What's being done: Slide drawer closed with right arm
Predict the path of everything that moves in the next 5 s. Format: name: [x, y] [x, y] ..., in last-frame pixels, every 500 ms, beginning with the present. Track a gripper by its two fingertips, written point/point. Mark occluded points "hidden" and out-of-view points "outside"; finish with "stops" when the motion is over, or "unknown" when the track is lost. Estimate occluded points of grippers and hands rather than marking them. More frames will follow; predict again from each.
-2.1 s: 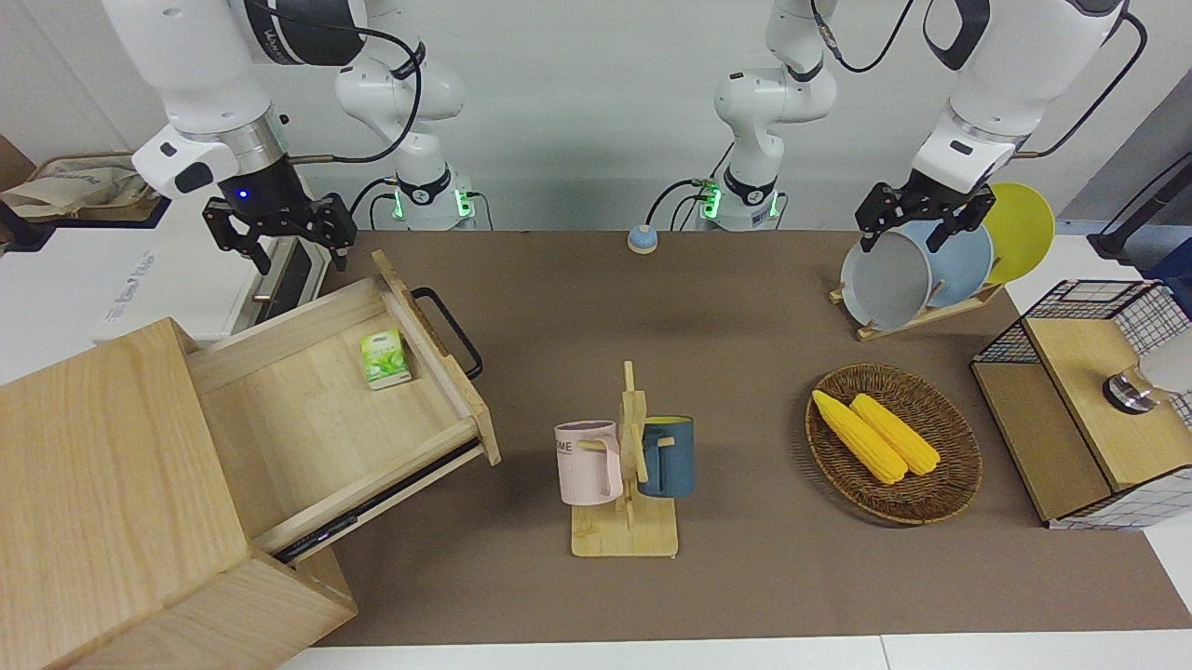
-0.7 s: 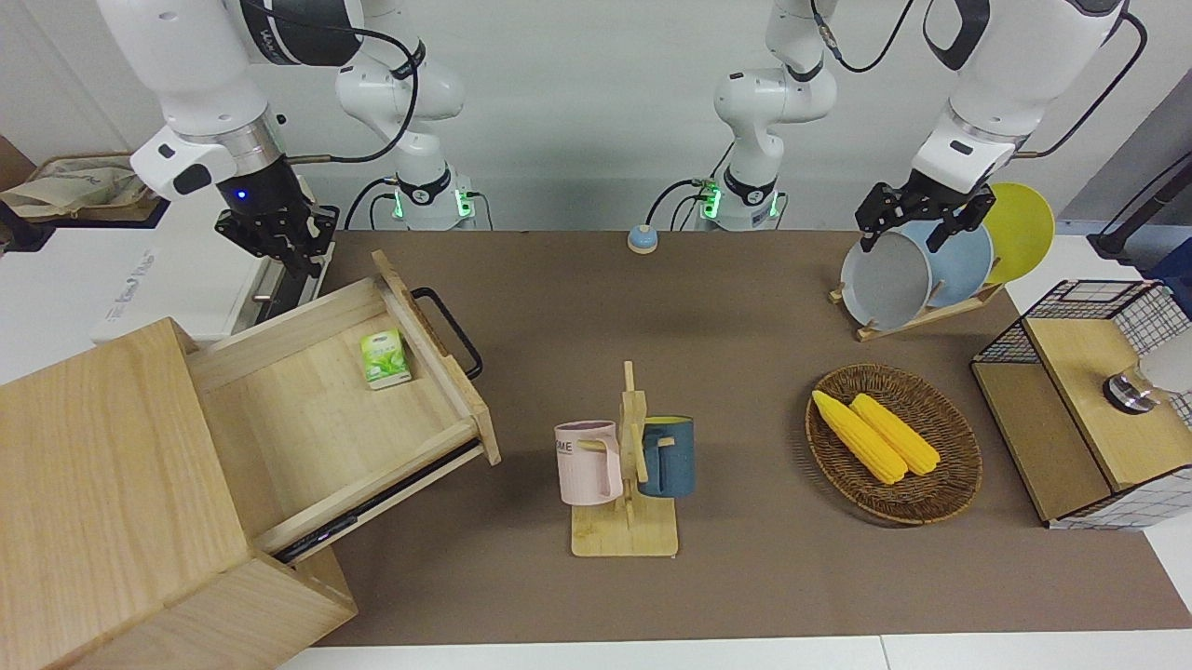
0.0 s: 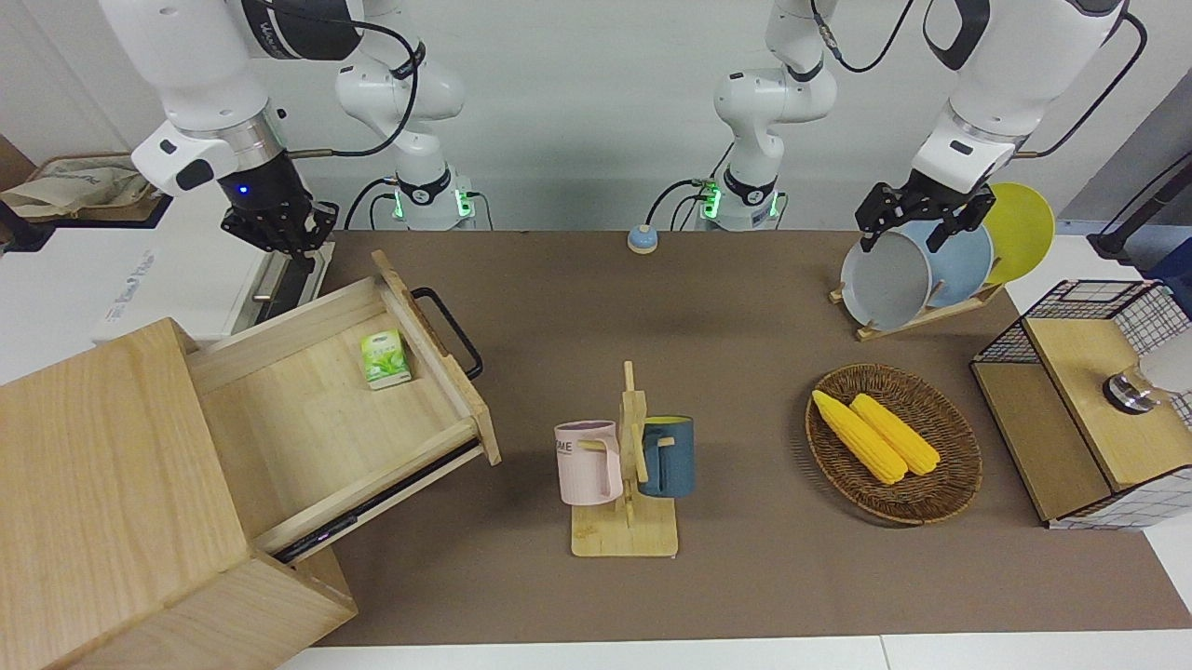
wooden drawer with black handle: [331, 406] [331, 406] [331, 406] [331, 406] [331, 406] [331, 406] [331, 406] [329, 407] [320, 412] [311, 417] [269, 438]
small green box: [385, 359] [385, 359] [385, 359] [385, 359] [385, 359] [385, 359] [385, 359] [383, 361] [374, 365] [365, 369] [322, 390]
left gripper: [304, 270]/[309, 270] [340, 237]/[345, 237] [415, 214]/[420, 214] [468, 217]/[473, 217] [491, 243]/[497, 242] [509, 277]/[514, 275] [509, 316]/[512, 315] [497, 339]/[501, 337] [479, 352]/[483, 350] [461, 364]/[465, 363] [416, 383]/[420, 381]

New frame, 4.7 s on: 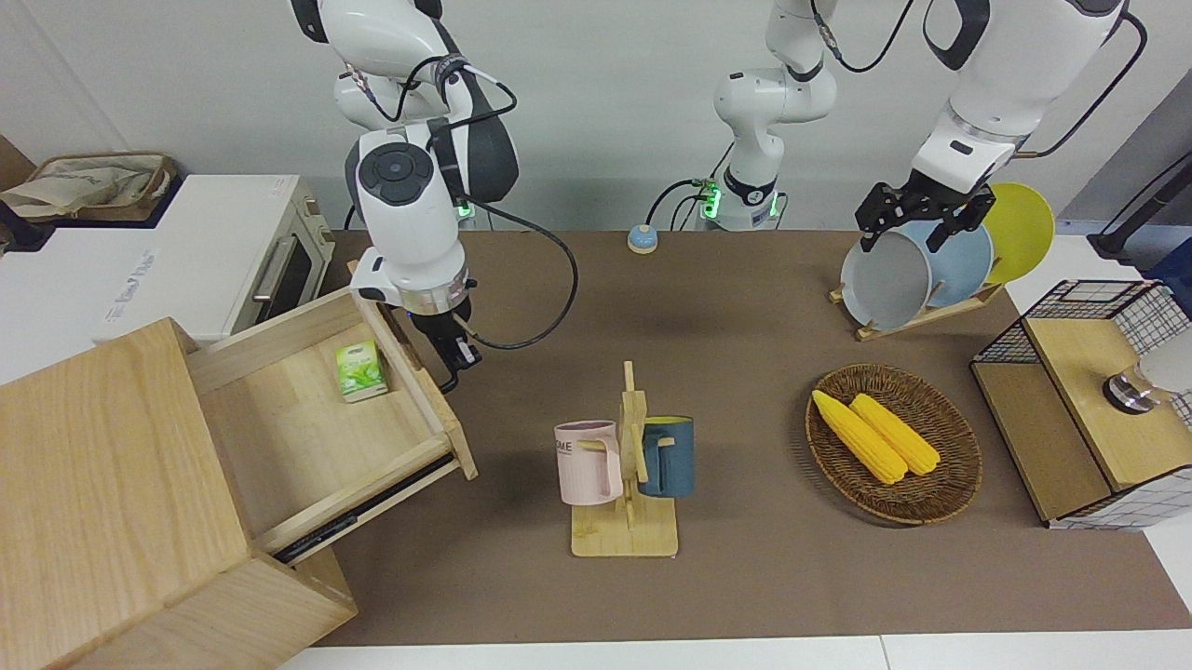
wooden drawer with black handle: [307, 419] [238, 453] [207, 469] [167, 490] [148, 499] [141, 504] stops
small green box: [361, 370] [290, 405] [259, 420] [219, 440] hidden hidden hidden hidden hidden hidden hidden
left gripper: [453, 370]/[456, 369] [387, 393]/[391, 391] [351, 403]/[355, 401] [308, 409]/[312, 407] [289, 411]/[293, 409] [280, 411]/[284, 409] [280, 414]/[284, 412] [333, 410]/[336, 408] [369, 374]/[373, 372] [389, 332]/[395, 330] [376, 295]/[385, 294]

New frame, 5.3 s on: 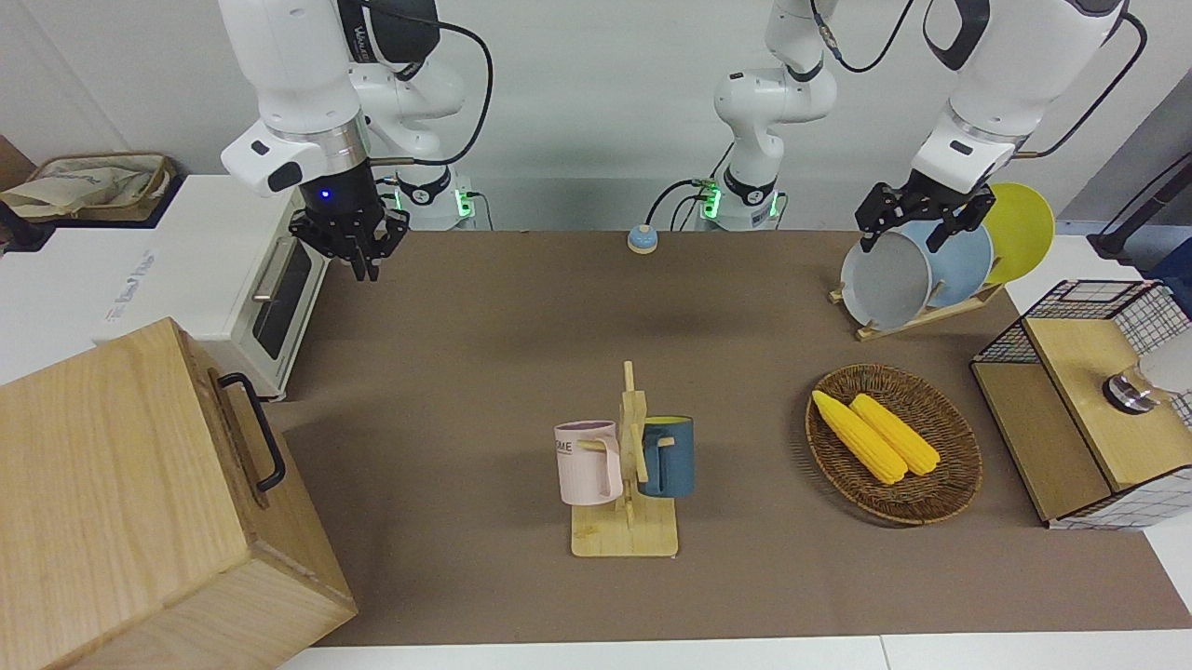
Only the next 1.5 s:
left gripper: [360, 281]/[374, 281] [346, 282]/[388, 282] [326, 277]/[404, 277] [326, 277]/[404, 277]

